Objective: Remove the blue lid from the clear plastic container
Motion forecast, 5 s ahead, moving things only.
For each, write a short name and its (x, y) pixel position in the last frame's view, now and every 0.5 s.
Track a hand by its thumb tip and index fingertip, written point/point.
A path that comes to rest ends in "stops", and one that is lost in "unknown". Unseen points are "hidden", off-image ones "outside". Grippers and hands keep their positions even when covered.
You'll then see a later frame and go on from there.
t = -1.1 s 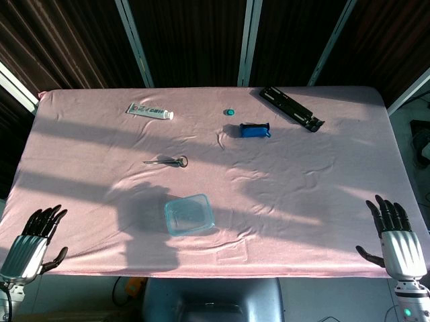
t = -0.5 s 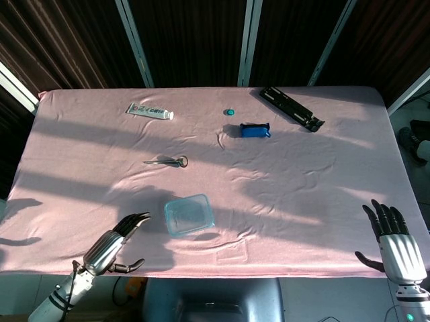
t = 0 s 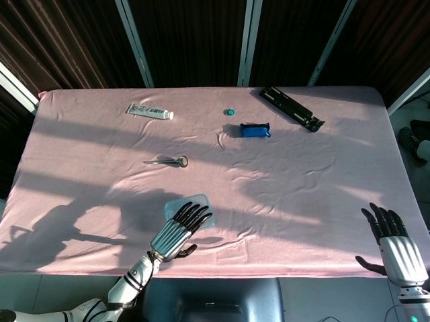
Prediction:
blue plastic lid: (189, 215) (189, 213) (186, 210) (189, 212) (199, 220) (206, 225) (206, 225) (205, 225) stops
clear plastic container: (190, 216) (189, 214) (186, 212) (189, 214) (199, 221) (206, 226) (206, 227) (205, 227) stops
left robot hand: (196, 246)/(212, 214) (191, 231)/(201, 196) (187, 229)/(195, 192) (190, 231)/(198, 194) (200, 239)/(209, 202) (206, 243)/(216, 206) (206, 244)/(216, 208) (205, 244)/(214, 208) stops
right robot hand: (356, 257)/(361, 209) (358, 256)/(365, 208) (357, 256)/(363, 207) (333, 247)/(331, 201) (279, 233)/(270, 212) (243, 241)/(234, 226) (231, 243)/(224, 233) (227, 242)/(224, 234) (225, 242)/(222, 235) stops

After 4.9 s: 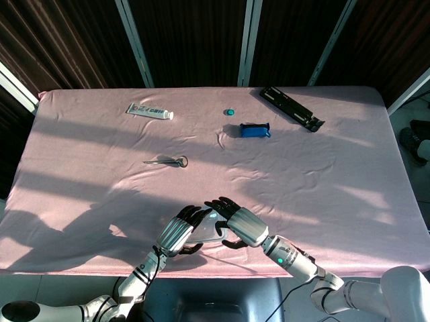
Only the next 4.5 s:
blue plastic lid: (203, 225) (202, 224) (198, 222) (198, 221) (200, 220) (204, 214) (221, 206) (248, 198) stops
left robot hand: (202, 243)/(212, 209) (202, 243)/(212, 209) (199, 241)/(208, 207) (198, 241)/(208, 207) (200, 244)/(211, 212) (196, 235)/(206, 207) (185, 227)/(194, 197) (173, 226)/(181, 195) (162, 228)/(168, 196) (133, 234)/(140, 201)
right robot hand: (222, 241)/(220, 235) (221, 240)/(221, 232) (216, 235)/(216, 229) (213, 230)/(214, 225) (210, 230)/(215, 228) (214, 224)/(220, 226) (232, 215)/(236, 216) (257, 209)/(257, 203) (270, 222)/(253, 185) (293, 231)/(277, 191)

